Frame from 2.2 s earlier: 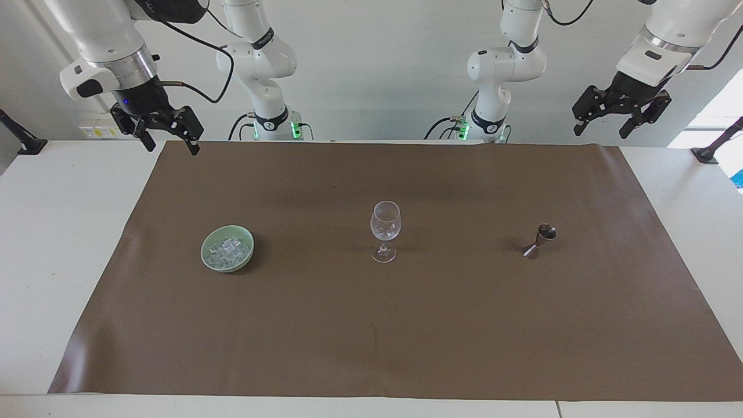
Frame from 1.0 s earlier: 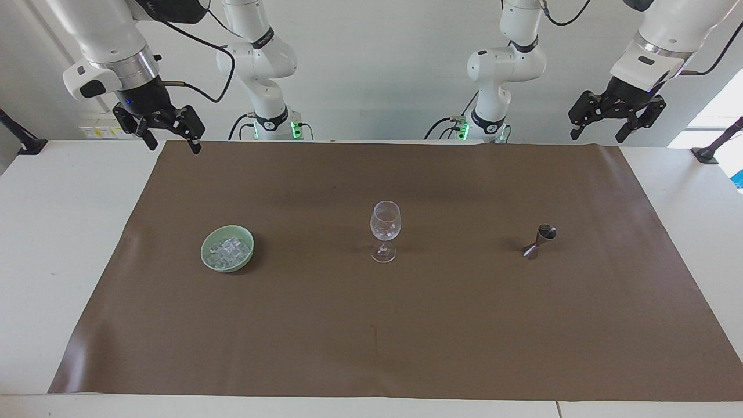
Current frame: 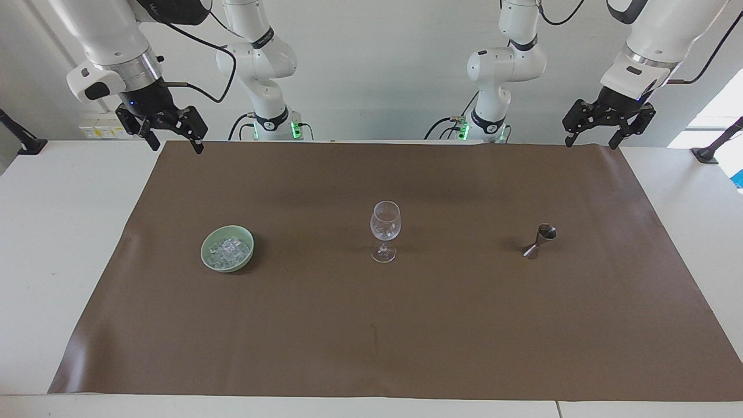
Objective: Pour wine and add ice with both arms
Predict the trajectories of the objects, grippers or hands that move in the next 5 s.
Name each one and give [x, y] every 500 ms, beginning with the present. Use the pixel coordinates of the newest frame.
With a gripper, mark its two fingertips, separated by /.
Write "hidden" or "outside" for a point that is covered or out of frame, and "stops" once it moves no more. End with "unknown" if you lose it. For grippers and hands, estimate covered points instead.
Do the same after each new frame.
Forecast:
robot's left gripper: [571, 144]/[612, 146] [565, 144]/[605, 146] [561, 143]/[602, 145] [562, 151]/[600, 154] [580, 185]/[613, 186] [587, 206]/[610, 202] [579, 219]/[592, 209] [577, 237]/[577, 219] [579, 251]/[572, 228] [578, 261]/[564, 236] [559, 264]/[544, 238]

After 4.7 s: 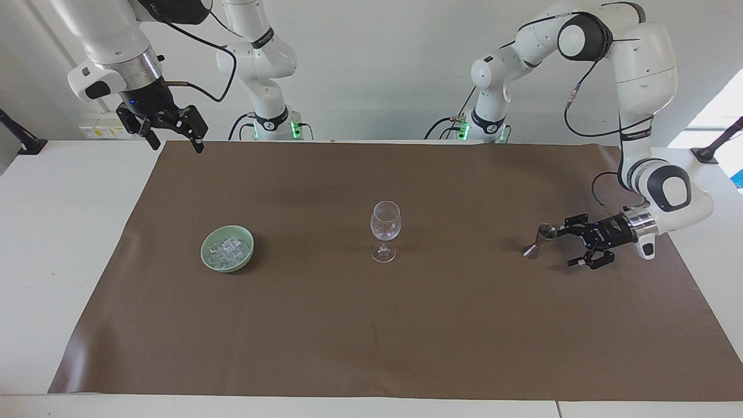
steel jigger: [539, 242] [539, 242] [539, 242] [539, 242] [539, 242] [539, 242] [542, 243] [543, 238] [537, 228] [509, 221] [476, 215]
robot's left gripper: [568, 264]/[554, 238] [557, 263]/[542, 237] [557, 259]/[540, 232] [555, 259]/[538, 232] [549, 260]/[533, 233] [541, 254]/[533, 240] [540, 252]/[536, 245] [542, 247]/[538, 241] [534, 236]/[530, 230] [505, 229]/[502, 223] [471, 228]/[468, 221]

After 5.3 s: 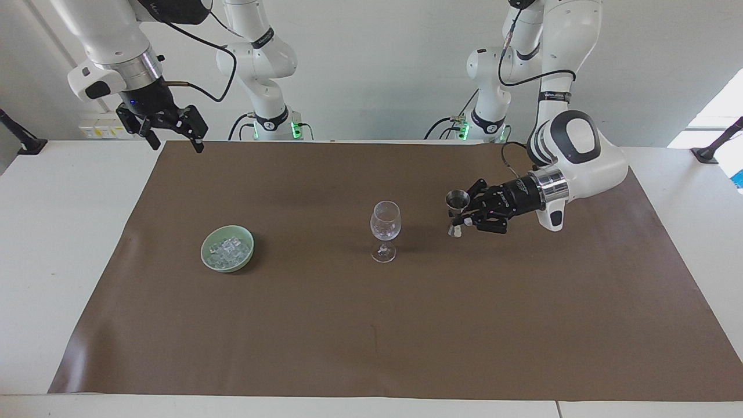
steel jigger: [456, 212] [427, 202] [413, 204] [414, 208] stops
robot's left gripper: [453, 222]/[450, 215] [425, 212]/[422, 205] [411, 214]/[409, 208] [411, 218]/[410, 213] [410, 220]/[409, 215] [415, 223]/[415, 219] stops

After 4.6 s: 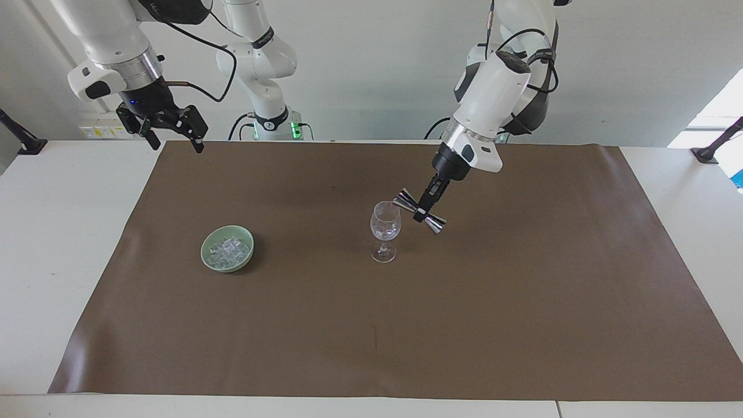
steel jigger: [420, 211] [418, 209] [414, 208] [413, 207] [412, 206] [411, 205] [410, 204] [407, 207] [414, 213] [429, 221] [453, 229]
robot's left gripper: [418, 220]/[420, 216] [416, 218]/[419, 215] [413, 216]/[417, 213] [411, 214]/[416, 212] [410, 213]/[415, 211] [409, 212]/[414, 210] [407, 211]/[413, 210] [405, 212]/[411, 211] [414, 222]/[418, 219] [424, 228]/[424, 224] [456, 240]/[452, 234]
robot's right gripper: [158, 147]/[199, 150] [158, 147]/[199, 150] [158, 147]/[199, 150] [158, 147]/[199, 150] [158, 147]/[199, 150] [157, 146]/[197, 149] [158, 146]/[198, 149] [159, 146]/[199, 149] [161, 146]/[202, 149] [172, 151]/[213, 153] [190, 190]/[230, 187]

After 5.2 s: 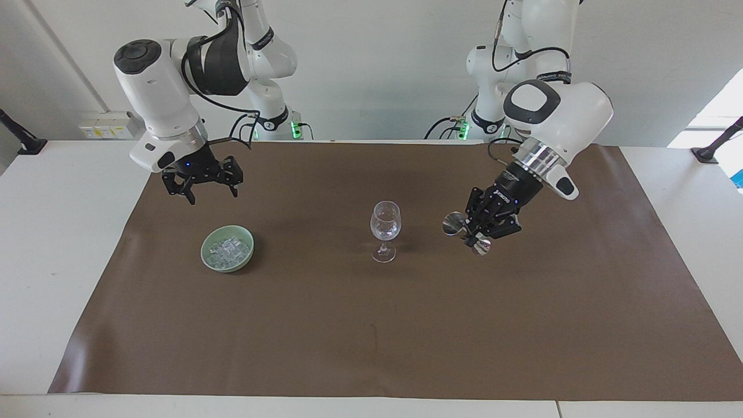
steel jigger: [466, 233] [499, 244] [513, 247] [521, 242] [524, 238] [534, 235] [539, 240] stops
clear ice cube: [229, 245] [229, 245] [229, 245] [229, 245] [229, 245] [229, 245] [225, 241] [229, 232] [248, 223] [282, 216] [316, 211]
robot's left gripper: [469, 244]/[464, 239] [501, 256]/[494, 249] [515, 259]/[508, 252] [520, 254]/[515, 248] [524, 249]/[520, 243] [533, 244]/[529, 239] [542, 250]/[537, 244] [539, 251]/[535, 246] [538, 252]/[534, 246] [537, 252]/[533, 246] [545, 257]/[532, 239]
robot's right gripper: [195, 202]/[234, 195] [205, 229]/[241, 216] [210, 246]/[244, 232] [216, 250]/[243, 238] [220, 248]/[237, 241] [224, 247]/[232, 243] [222, 244]/[229, 241] [222, 230]/[231, 228] [245, 224]/[253, 222] [276, 216]/[285, 216] [315, 208]/[324, 208]

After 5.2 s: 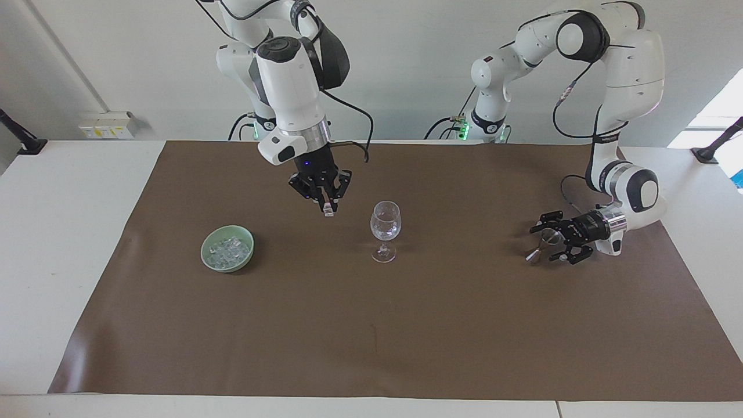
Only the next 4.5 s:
clear ice cube: [329, 210] [367, 205] [385, 200] [388, 206] [389, 209] [387, 218] [385, 230] stops
robot's left gripper: [551, 258]/[533, 233] [567, 253]/[548, 228] [585, 245]/[566, 221] [606, 234]/[587, 213] [627, 210]/[611, 192] [620, 180]/[617, 167] [591, 156]/[610, 147] [597, 141]/[632, 137] [598, 131]/[638, 131] [584, 129]/[622, 129]
robot's right gripper: [325, 210]/[334, 210] [368, 204]/[377, 204] [383, 201]/[391, 201] [385, 205]/[394, 204] [387, 210]/[396, 210] [382, 209]/[402, 208] [376, 200]/[409, 198] [323, 201]/[360, 204] [261, 198]/[299, 204] [211, 186]/[250, 192]

